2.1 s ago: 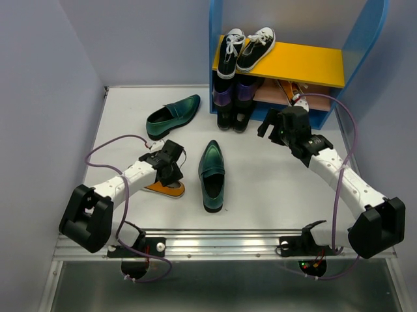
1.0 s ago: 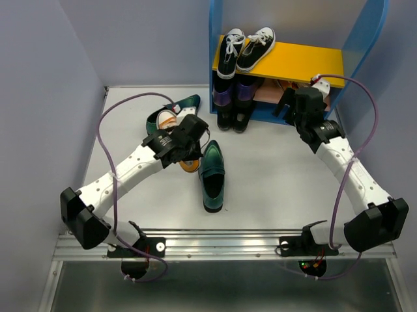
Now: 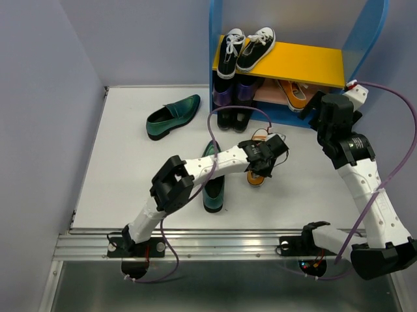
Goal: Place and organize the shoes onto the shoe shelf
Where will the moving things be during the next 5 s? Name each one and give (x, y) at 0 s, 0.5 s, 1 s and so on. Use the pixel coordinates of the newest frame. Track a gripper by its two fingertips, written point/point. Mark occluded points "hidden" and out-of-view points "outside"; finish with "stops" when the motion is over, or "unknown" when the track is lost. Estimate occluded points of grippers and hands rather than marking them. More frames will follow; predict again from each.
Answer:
orange canvas sneaker: (290, 89) (290, 89) (290, 89) (290, 89) (290, 89) (291, 90) (293, 93) (299, 94) (309, 92) (312, 89) (311, 88)
robot's left gripper: (264, 173)/(264, 173) (260, 162)/(274, 169) (200, 123)/(217, 123) (189, 128)/(206, 127) (187, 128)/(204, 127) (189, 130)/(205, 129) (190, 130)/(205, 130) (189, 134)/(204, 134) (189, 135)/(204, 135) stops
robot's right gripper: (308, 108)/(332, 122) (310, 112)/(334, 126) (297, 120)/(319, 132) (298, 106)/(316, 118) (296, 95)/(312, 107) (301, 98)/(305, 100) (313, 100)/(313, 100) (321, 102)/(321, 103) (323, 103)/(323, 104) (327, 101)/(327, 102) (327, 87)/(326, 100)

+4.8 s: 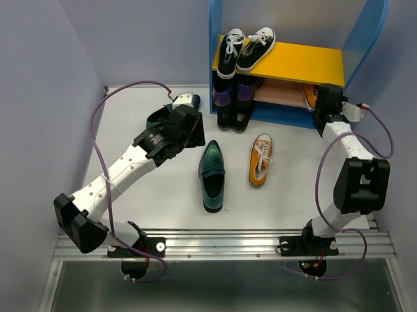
orange canvas sneaker: (261, 160) (261, 160) (261, 160) (261, 160) (262, 159) (264, 140) (272, 122) (278, 106) (280, 91) (283, 86) (286, 85)
robot's left gripper: (187, 137)/(202, 136) (184, 136)/(200, 135) (178, 127)/(194, 126) (178, 128)/(194, 127) (180, 129)/(195, 128) (179, 129)/(195, 128) (176, 130)/(192, 129) (175, 132)/(190, 131) (173, 131)/(189, 130) stops
robot's right gripper: (326, 96)/(325, 102) (324, 79)/(328, 100) (281, 131)/(296, 144) (262, 167)/(278, 174) (261, 179)/(268, 181) (273, 156)/(273, 156) (284, 141)/(284, 141) (290, 124)/(290, 124) (290, 103)/(290, 103) (295, 99)/(295, 99) (296, 99)/(296, 99)

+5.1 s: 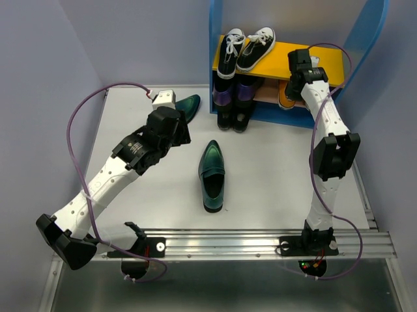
green leather loafer: (212, 176) (212, 176) (212, 176) (212, 176) (212, 176) (212, 176) (212, 176) (212, 176) (212, 176) (211, 180) (231, 168)
robot's left gripper: (171, 132)/(187, 131) (172, 132)/(187, 131) (172, 132)/(188, 131) (173, 132)/(189, 130) (177, 133)/(192, 132) (175, 134)/(191, 132) (175, 134)/(191, 133) (164, 131)/(180, 128) (146, 128)/(161, 123) (149, 127)/(164, 123) (150, 126)/(165, 122)
robot's right gripper: (296, 99)/(297, 99) (293, 97)/(300, 99) (292, 98)/(305, 103) (287, 104)/(301, 109) (283, 117)/(292, 119) (283, 107)/(291, 109) (278, 114)/(295, 120) (248, 137)/(268, 139) (214, 182)/(232, 180) (223, 189)/(223, 189) (243, 176)/(243, 176)

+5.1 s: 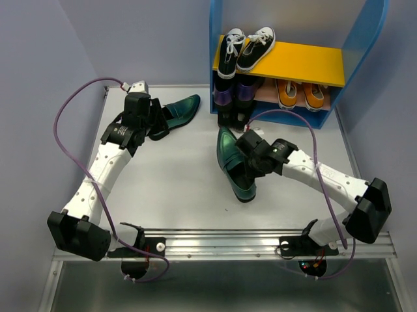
green leather loafer: (236, 164) (271, 158) (275, 147) (276, 127) (274, 122) (275, 122) (276, 122) (275, 117) (280, 111) (279, 107) (280, 107)
robot's right gripper: (251, 174)/(251, 174) (284, 169)/(284, 169) (287, 157)/(287, 157) (286, 137)/(287, 137) (280, 127)/(289, 130) (282, 133)/(293, 137) (286, 137)/(286, 137) (291, 128)/(292, 128) (295, 121)/(295, 121) (291, 117)/(293, 119) (286, 107)/(300, 121)

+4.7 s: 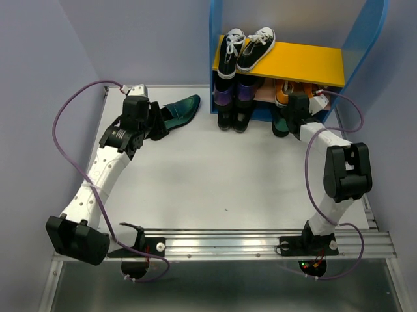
green leather loafer: (173, 117) (173, 117) (173, 117) (173, 117) (173, 117) (175, 116) (170, 126) (179, 138) (203, 151) (215, 159) (218, 161)
robot's left gripper: (148, 129)/(163, 125) (152, 117)/(167, 116) (157, 118)/(170, 119) (162, 125)/(174, 125) (161, 124)/(177, 125) (168, 129)/(174, 130) (173, 133)/(173, 133) (179, 135)/(179, 135) (212, 159)/(212, 159) (216, 162)/(230, 158) (207, 144)/(225, 138)
robot's right gripper: (288, 110)/(296, 119) (286, 107)/(301, 121) (284, 119)/(301, 131) (284, 123)/(301, 134) (283, 123)/(300, 135) (283, 123)/(300, 135) (282, 124)/(300, 136) (283, 126)/(300, 137) (283, 134)/(302, 144) (282, 142)/(301, 152) (270, 143)/(291, 150)

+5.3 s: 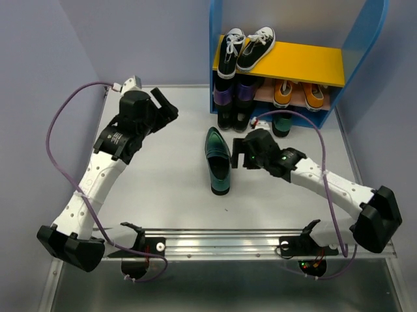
green leather loafer: (218, 161) (218, 161) (226, 172) (264, 179) (285, 171) (299, 163) (303, 147) (305, 138) (306, 130) (307, 124) (304, 123)
robot's left gripper: (160, 120)/(177, 110) (155, 123)/(173, 114) (157, 120)/(174, 112) (160, 117)/(177, 109) (160, 116)/(177, 109) (157, 116)/(174, 109) (154, 115)/(171, 108) (152, 115)/(169, 107) (151, 115)/(168, 107) stops
robot's right gripper: (232, 160)/(254, 160) (221, 176)/(236, 175) (248, 179)/(248, 179) (282, 192)/(282, 192) (302, 183)/(303, 183) (311, 177)/(312, 177) (314, 159)/(314, 159) (316, 150)/(317, 150) (315, 144)/(315, 144) (314, 138)/(314, 138) (312, 135)/(312, 135)

